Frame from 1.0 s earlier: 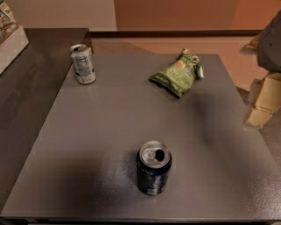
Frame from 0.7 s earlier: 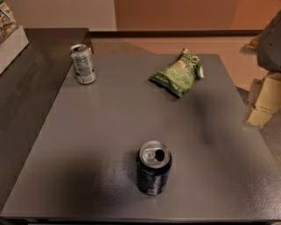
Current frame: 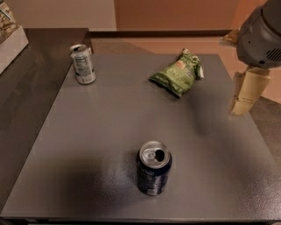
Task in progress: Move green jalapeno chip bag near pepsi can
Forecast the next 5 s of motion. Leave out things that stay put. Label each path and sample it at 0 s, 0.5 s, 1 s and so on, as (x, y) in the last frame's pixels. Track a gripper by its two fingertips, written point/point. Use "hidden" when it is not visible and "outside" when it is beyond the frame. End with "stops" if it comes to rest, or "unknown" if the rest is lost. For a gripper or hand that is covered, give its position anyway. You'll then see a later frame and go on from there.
green jalapeno chip bag: (179, 74) (179, 74) (179, 74) (179, 74) (179, 74) (179, 74) (179, 73) (180, 72) (184, 71) (182, 70) (176, 69)
robot gripper: (221, 41)/(234, 116) (200, 43)/(222, 109) (180, 45)/(209, 102) (163, 48)/(199, 95) (155, 54)/(194, 91) (153, 57)/(193, 92) (160, 64)/(189, 90) (166, 69)/(185, 87) (171, 69)/(185, 83) (167, 64)/(181, 78) (161, 60)/(173, 75)

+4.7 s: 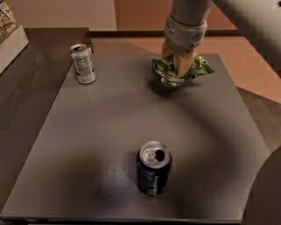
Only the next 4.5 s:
green jalapeno chip bag: (181, 70) (173, 68) (165, 67) (162, 78) (159, 89) (155, 99) (150, 110) (146, 120) (144, 127) (144, 140)
robot gripper: (166, 62)/(180, 76) (159, 59)/(170, 75) (152, 56)/(161, 73) (148, 66)/(157, 85) (144, 77)/(153, 96) (140, 87)/(148, 108) (135, 97)/(143, 119) (130, 107)/(138, 130) (126, 111)/(137, 137) (122, 103)/(141, 149)

